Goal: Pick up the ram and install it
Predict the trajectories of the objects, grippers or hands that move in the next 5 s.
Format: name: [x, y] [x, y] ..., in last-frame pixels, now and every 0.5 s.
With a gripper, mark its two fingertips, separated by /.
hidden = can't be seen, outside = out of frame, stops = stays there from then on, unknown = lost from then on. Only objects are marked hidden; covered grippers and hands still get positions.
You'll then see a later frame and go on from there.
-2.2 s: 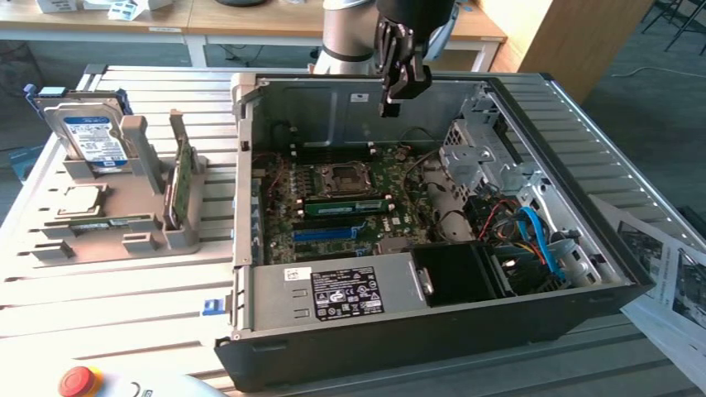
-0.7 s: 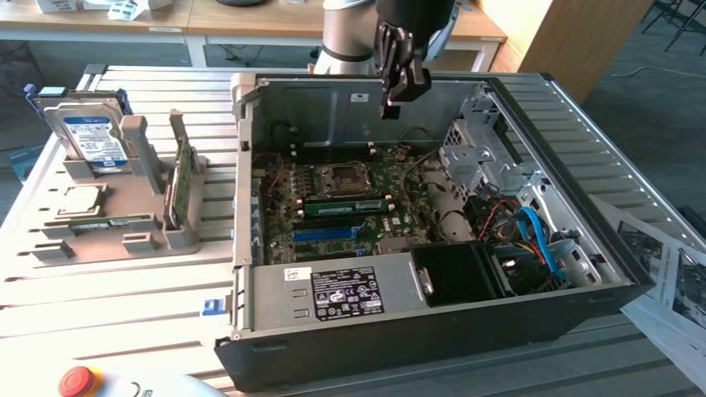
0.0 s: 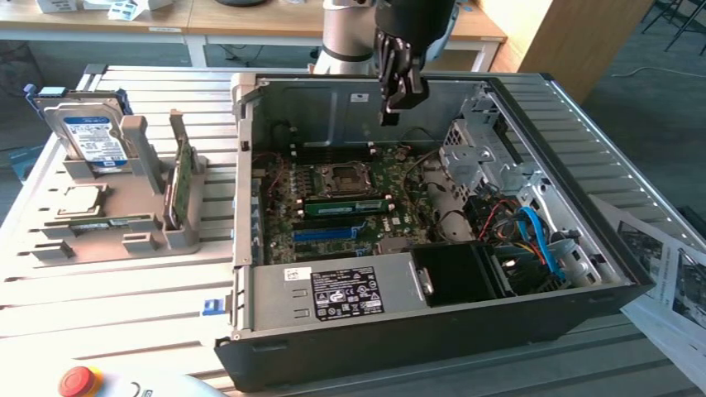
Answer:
gripper: [386, 124]/[386, 124] [386, 128]/[386, 128] [385, 133]/[385, 133] [384, 136]/[384, 136] [384, 139]/[384, 139] [383, 142]/[383, 142] [383, 144]/[383, 144] [382, 147]/[382, 147] [382, 149]/[382, 149] stops

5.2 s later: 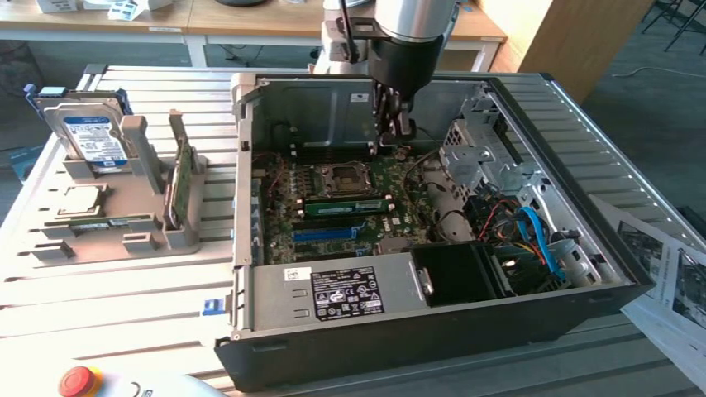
gripper: [380, 155]/[380, 155] [380, 158]/[380, 158] [379, 161]/[379, 161] [378, 164]/[378, 164] [377, 167]/[377, 167] [376, 171]/[376, 171] [375, 174]/[375, 174] [374, 178]/[374, 178] [374, 180]/[374, 180] stops

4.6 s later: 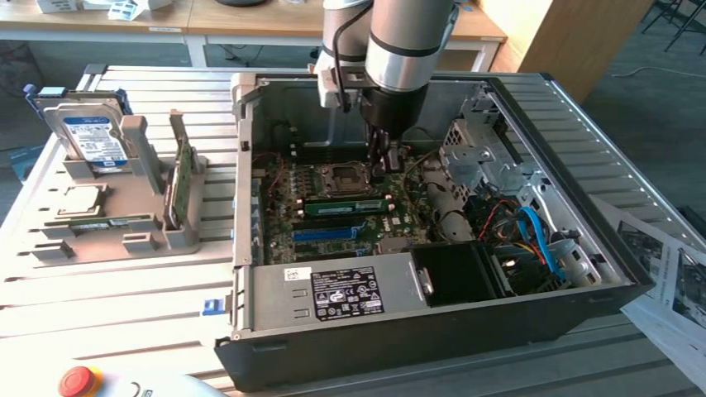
gripper: [373, 182]/[373, 182] [373, 184]/[373, 184] [373, 185]/[373, 185] [375, 185]/[375, 186] [380, 186]/[380, 187] [384, 187]/[384, 187] [387, 187]/[387, 187] [387, 187]/[387, 187] [386, 189]/[386, 189] stops

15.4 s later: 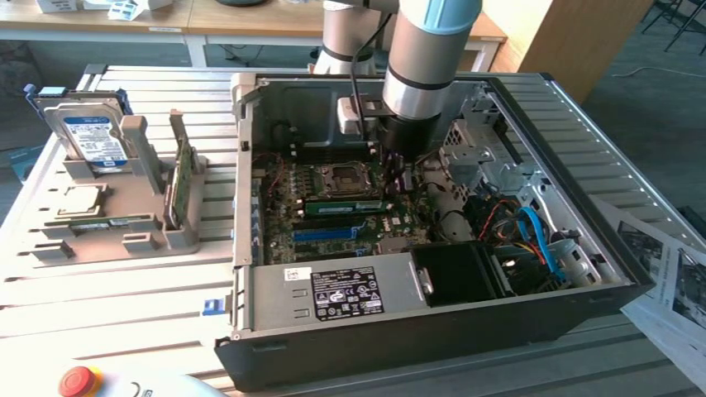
gripper: [386, 199]/[386, 199] [387, 195]/[387, 195] [388, 191]/[388, 191] [388, 191]/[388, 191] [385, 190]/[385, 190] [376, 189]/[376, 189] [367, 190]/[367, 190] [357, 190]/[357, 190] [349, 190]/[349, 190] stops

